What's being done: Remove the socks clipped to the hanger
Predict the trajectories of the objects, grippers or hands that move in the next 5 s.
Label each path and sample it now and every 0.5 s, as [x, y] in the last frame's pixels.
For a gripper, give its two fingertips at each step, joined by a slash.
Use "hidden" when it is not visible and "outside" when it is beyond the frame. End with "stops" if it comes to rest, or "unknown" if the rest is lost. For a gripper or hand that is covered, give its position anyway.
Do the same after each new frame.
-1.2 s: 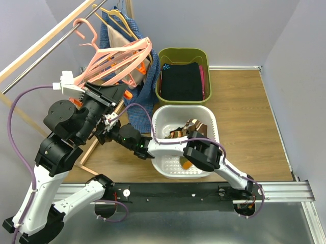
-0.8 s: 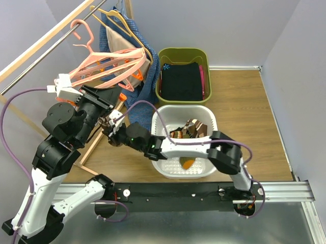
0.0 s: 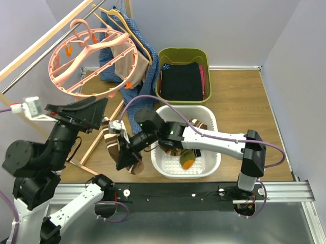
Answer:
brown striped sock: [119, 147] [127, 138] [129, 136] [132, 134] [133, 133] [137, 137] [158, 136] [193, 119] [198, 133] [198, 145] [197, 145]
pink round clip hanger: [93, 62] [97, 67] [96, 65] [95, 63] [94, 63] [94, 62] [96, 60] [95, 61] [94, 63] [91, 65] [90, 66]
robot's left gripper: [95, 95]/[106, 96] [100, 100]/[110, 97] [95, 111]/[105, 103] [102, 112]/[115, 101] [98, 109]/[106, 100] [99, 104]/[102, 101] [101, 103]/[103, 101] [99, 104]/[101, 102] [97, 106]/[99, 104] [91, 112]/[101, 103] [89, 110]/[101, 104]
robot's right gripper: [117, 169]/[117, 168] [129, 155]/[128, 154] [131, 148]/[131, 146] [131, 146]/[131, 145] [132, 146]/[132, 145] [133, 148]/[132, 147] [138, 144]/[139, 142] [189, 106]/[193, 105] [187, 133]/[196, 130] [165, 142]/[180, 135] [159, 149]/[162, 136]

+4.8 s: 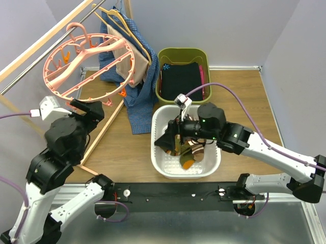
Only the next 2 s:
robot's left gripper: [87, 112]/[100, 102] [113, 112]/[122, 115] [138, 131]/[141, 142] [143, 138]/[142, 150] [135, 144]/[129, 161]
robot's right gripper: [155, 142]/[164, 132] [177, 154]/[179, 140] [201, 147]/[205, 139] [200, 156]/[199, 144] [230, 165]/[214, 149]

